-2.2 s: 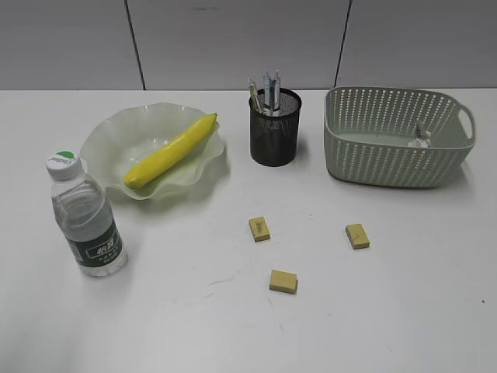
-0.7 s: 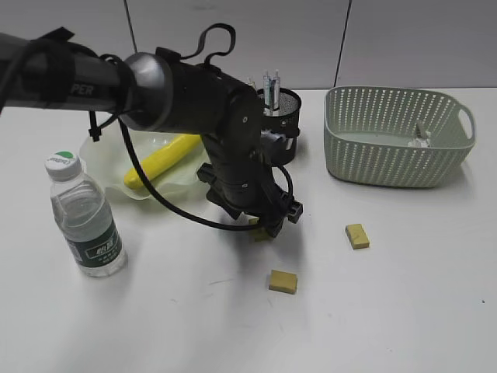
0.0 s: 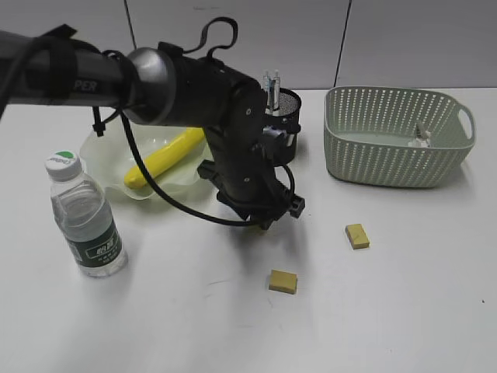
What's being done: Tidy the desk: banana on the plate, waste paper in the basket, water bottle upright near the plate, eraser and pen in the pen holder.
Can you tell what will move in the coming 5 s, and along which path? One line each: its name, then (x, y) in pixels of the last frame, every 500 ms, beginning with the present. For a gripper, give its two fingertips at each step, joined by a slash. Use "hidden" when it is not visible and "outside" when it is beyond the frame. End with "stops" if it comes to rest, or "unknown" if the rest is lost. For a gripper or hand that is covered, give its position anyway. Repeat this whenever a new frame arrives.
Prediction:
yellow eraser: (258, 222) hidden hidden (275, 142) stops
robot's left gripper: (250, 215)/(267, 222) (283, 63)/(301, 67) (270, 64)/(296, 69) (251, 28)/(275, 32) outside outside stops
robot's right gripper: outside outside outside outside outside outside outside outside (361, 211)/(390, 205) (347, 242)/(373, 235) (330, 148)/(344, 145)

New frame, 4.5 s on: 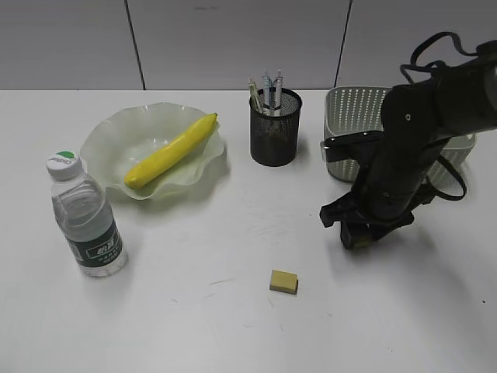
yellow eraser: (357, 236) hidden (301, 55) hidden (283, 145) (283, 145) (283, 145) (283, 145) (283, 145) hidden hidden
robot's left gripper: outside outside outside outside outside outside outside (162, 123)/(189, 135) (264, 247)/(297, 268) (268, 259)/(301, 285) (270, 253)/(302, 282)
robot's right gripper: (347, 241)/(373, 236) (329, 139)/(343, 136) (285, 57)/(298, 54) (280, 69)/(312, 62) (402, 150)/(438, 134) outside stops

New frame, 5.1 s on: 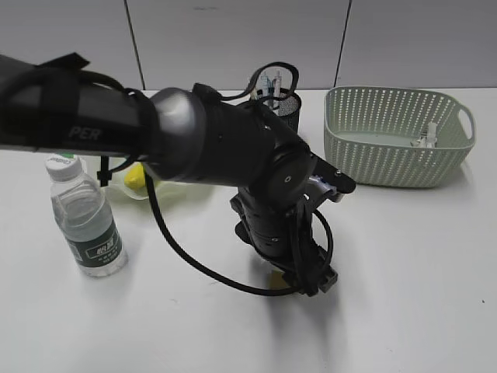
yellow eraser: (283, 281) hidden hidden hidden hidden (277, 137) stops
robot's left gripper: (270, 254)/(302, 283) (273, 271)/(291, 287) (297, 121)/(317, 132) (283, 51)/(303, 58) (262, 65)/(289, 75) (222, 1)/(246, 9) outside outside stops

